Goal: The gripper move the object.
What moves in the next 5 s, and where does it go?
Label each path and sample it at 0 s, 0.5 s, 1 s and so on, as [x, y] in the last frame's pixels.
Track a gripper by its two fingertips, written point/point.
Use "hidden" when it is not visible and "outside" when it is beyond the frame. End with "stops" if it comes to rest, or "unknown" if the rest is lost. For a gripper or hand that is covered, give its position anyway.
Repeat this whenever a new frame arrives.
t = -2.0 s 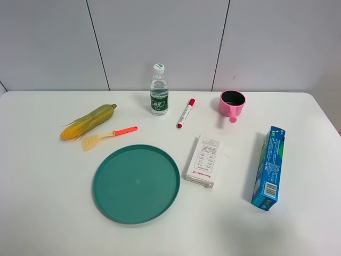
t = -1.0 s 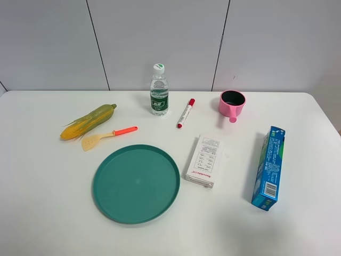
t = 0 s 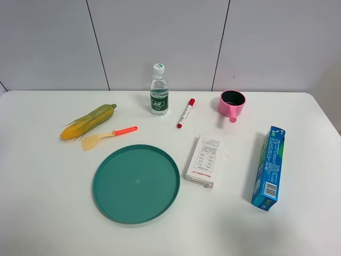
yellow corn cob with green husk: [89, 122] [89, 122] [89, 122] [89, 122] [89, 122] [89, 122] [89, 122] [89, 122] [89, 122] [89, 123] [86, 115]
black robot gripper: outside [43, 75]/[50, 84] [61, 91]/[64, 99] [77, 103]/[79, 109] [88, 110]/[90, 116] [93, 118]/[95, 124] [98, 122]/[99, 128] [102, 118]/[103, 125] [103, 117]/[105, 126] [101, 118]/[106, 127] [97, 112]/[103, 120]

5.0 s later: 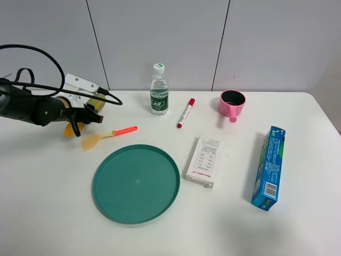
yellow corn cob with green husk: [85, 114] [74, 106] [111, 127] [122, 159] [126, 170] [128, 175] [129, 177] [134, 180] [137, 182] stops
black robot gripper: [97, 111]/[103, 119] [87, 97]/[95, 108] [126, 115]/[132, 131] [136, 160]/[135, 178] [140, 172]/[138, 190] [142, 175]/[141, 193] [143, 177]/[143, 194] [151, 164]/[155, 174] [156, 146]/[163, 152] [149, 162]/[151, 171] [153, 106]/[156, 116]

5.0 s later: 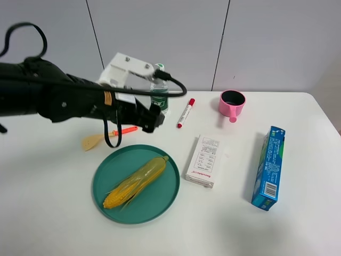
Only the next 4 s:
black robot gripper: [160, 109]/[163, 120] [78, 64]/[83, 76] outside outside outside outside outside outside outside

